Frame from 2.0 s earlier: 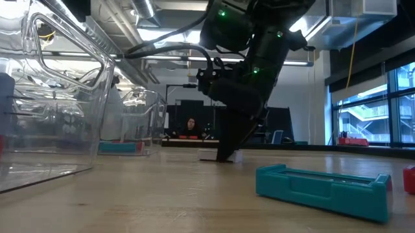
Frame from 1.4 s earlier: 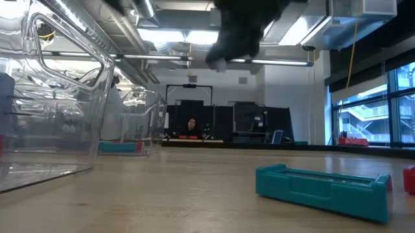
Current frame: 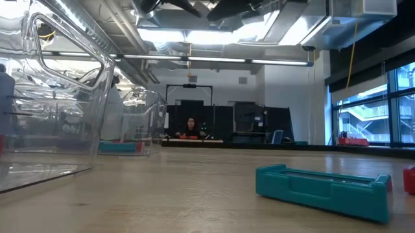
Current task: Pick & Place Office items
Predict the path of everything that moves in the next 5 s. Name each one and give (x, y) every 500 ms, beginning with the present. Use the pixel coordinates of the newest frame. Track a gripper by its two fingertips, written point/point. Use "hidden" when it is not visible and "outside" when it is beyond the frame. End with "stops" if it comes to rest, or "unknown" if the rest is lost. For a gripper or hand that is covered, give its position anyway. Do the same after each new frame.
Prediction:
small white box: (202, 9) (204, 6) hidden hidden (145, 10) (98, 86) (68, 134) (62, 140) (57, 146) stops
robot's left gripper: (202, 16)/(214, 3) (206, 11)/(211, 5) (205, 10)/(210, 4) outside (174, 17)/(179, 13) (114, 81)/(120, 81) (103, 105)/(108, 105) (98, 112)/(109, 112) (157, 49)/(170, 42) outside outside
robot's right gripper: (209, 20)/(211, 21) (209, 20)/(211, 20) (234, 35)/(233, 34) outside/(273, 3) (300, 2)/(298, 14) (298, 3)/(295, 14) (297, 10)/(293, 20) (310, 5)/(302, 17) (329, 25)/(324, 38) (336, 33)/(332, 58) outside/(374, 109)

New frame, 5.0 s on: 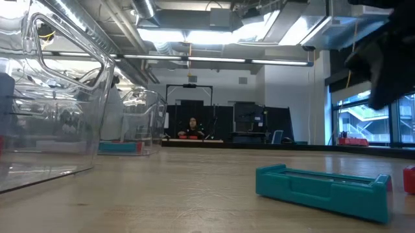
red plastic case: (411, 180) (411, 180) (412, 172) (410, 170) (403, 143) (356, 71) (276, 14) (253, 5) (248, 2) (247, 1) hidden
robot's right gripper: outside/(374, 109) outside/(410, 152) outside/(396, 183) outside/(408, 192) outside (347, 73)/(342, 78) (263, 16)/(262, 20) (237, 5)/(236, 9) outside outside outside/(231, 4)

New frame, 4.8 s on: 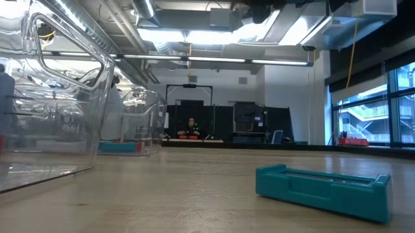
red plastic case: hidden (243, 2) (197, 36) (152, 70) (118, 104) (112, 114) (103, 131) (95, 145) stops
robot's left gripper: outside outside outside (160, 67)/(165, 65) (120, 96)/(125, 97) (113, 106)/(118, 107) (114, 109)/(120, 110) (113, 107)/(123, 109) (152, 69)/(165, 66) (173, 33)/(182, 26) (170, 19)/(177, 9)
robot's right gripper: outside (264, 2)/(251, 22) (293, 29)/(289, 43) (302, 44)/(304, 59) (298, 51)/(303, 66) (296, 55)/(301, 70) (292, 57)/(298, 71) (291, 56)/(296, 70) (291, 52)/(299, 70) (306, 31)/(316, 60) outside

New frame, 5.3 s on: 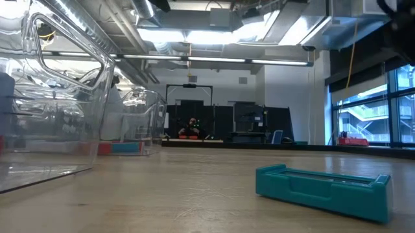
robot's left gripper: (169, 12)/(177, 3) (169, 9)/outside (170, 9)/(177, 0) (170, 9)/(178, 1) outside outside outside outside outside outside outside
robot's right gripper: outside outside outside outside (300, 0)/(307, 20) outside outside outside outside outside outside

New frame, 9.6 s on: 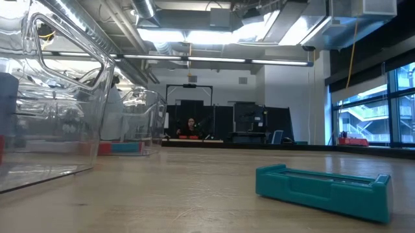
robot's right gripper: outside outside outside/(413, 64) outside outside outside outside outside outside outside outside

